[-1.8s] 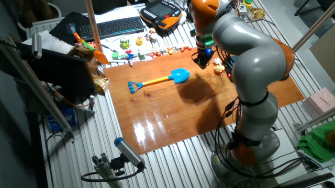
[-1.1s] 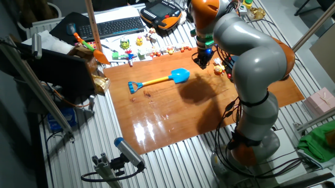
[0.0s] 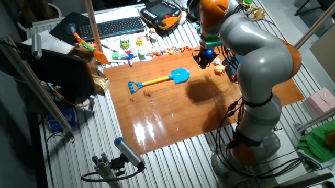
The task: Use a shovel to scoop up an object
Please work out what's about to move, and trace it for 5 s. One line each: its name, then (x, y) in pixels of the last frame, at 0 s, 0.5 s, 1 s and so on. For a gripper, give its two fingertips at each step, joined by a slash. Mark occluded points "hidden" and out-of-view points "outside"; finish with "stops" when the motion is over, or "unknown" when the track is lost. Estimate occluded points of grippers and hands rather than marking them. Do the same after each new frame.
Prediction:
black two-finger gripper: (202, 68)/(204, 69) (198, 66)/(200, 67) (186, 66)/(189, 66) (176, 67)/(179, 67) (170, 70)/(172, 71) (165, 72)/(168, 74) stops

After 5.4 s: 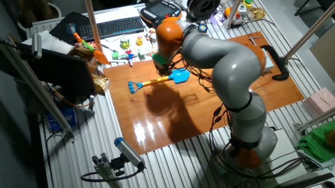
blue and yellow toy shovel: (160, 80) (160, 80) (160, 80) (160, 80) (160, 80) (160, 80) (160, 80) (160, 79) (161, 78) (164, 76) (172, 75)
black two-finger gripper: (162, 72)/(165, 77) (159, 73)/(163, 79) (157, 74)/(160, 81) (154, 75)/(157, 84) (154, 77)/(157, 85) (155, 78)/(157, 86) (156, 79)/(158, 85) (157, 80)/(159, 84) (159, 79)/(161, 82) (163, 76)/(164, 79) (171, 75)/(172, 78)

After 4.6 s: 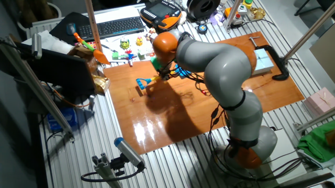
blue and yellow toy shovel: (167, 76) (173, 75) (178, 75) (183, 76) (186, 77) (186, 76) (188, 76) (191, 75) (193, 75) (194, 75) (196, 74)
black two-finger gripper: (165, 76)/(166, 79) (172, 75)/(173, 78) (180, 75)/(181, 78) (184, 76)/(185, 79) (187, 76)/(189, 80) (185, 76)/(186, 80) (186, 75)/(186, 79) (190, 75)/(190, 79) (192, 74)/(193, 78) (193, 74)/(194, 78) (195, 74)/(196, 78)

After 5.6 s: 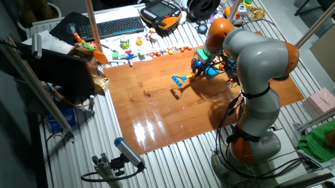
blue and yellow toy shovel: (198, 74) (197, 75) (196, 76) (195, 77) (194, 79) (194, 79) (193, 78) (192, 76) stops

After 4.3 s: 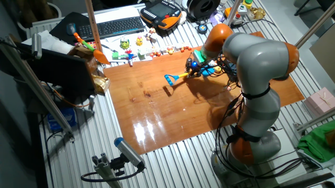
blue and yellow toy shovel: (191, 74) (191, 74) (192, 75) (192, 76) (191, 78) (194, 80) (195, 80) (192, 80) (189, 79) (194, 80) (198, 81)
small yellow and white figurine: (215, 67) (217, 68) (218, 70) (219, 71) (219, 72) (221, 73) (222, 74) (221, 74) (220, 74) (222, 73) (222, 71)
black two-finger gripper: (191, 73)/(192, 76) (191, 73)/(193, 77) (192, 74)/(193, 78) (192, 76)/(193, 79) (191, 78)/(192, 81) (193, 79)/(194, 83) (195, 79)/(196, 83) (192, 79)/(193, 82) (189, 78)/(190, 81) (194, 79)/(196, 83) (198, 80)/(199, 83)

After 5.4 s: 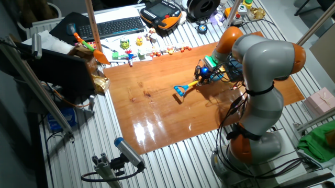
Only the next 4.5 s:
blue and yellow toy shovel: (199, 81) (197, 80) (193, 79) (189, 80) (186, 81) (181, 84) (178, 87) (177, 89) (176, 90) (175, 91)
small yellow and white figurine: (220, 70) (217, 70) (211, 70) (208, 71) (205, 72) (200, 74) (197, 77) (194, 77) (192, 75) (189, 75)
black two-finger gripper: (199, 80)/(201, 84) (196, 80)/(198, 83) (192, 78)/(193, 82) (188, 79)/(190, 83) (185, 80)/(186, 84) (180, 83)/(182, 87) (176, 87)/(178, 90) (174, 90)/(177, 93) (173, 91)/(176, 94) (172, 92)/(175, 95)

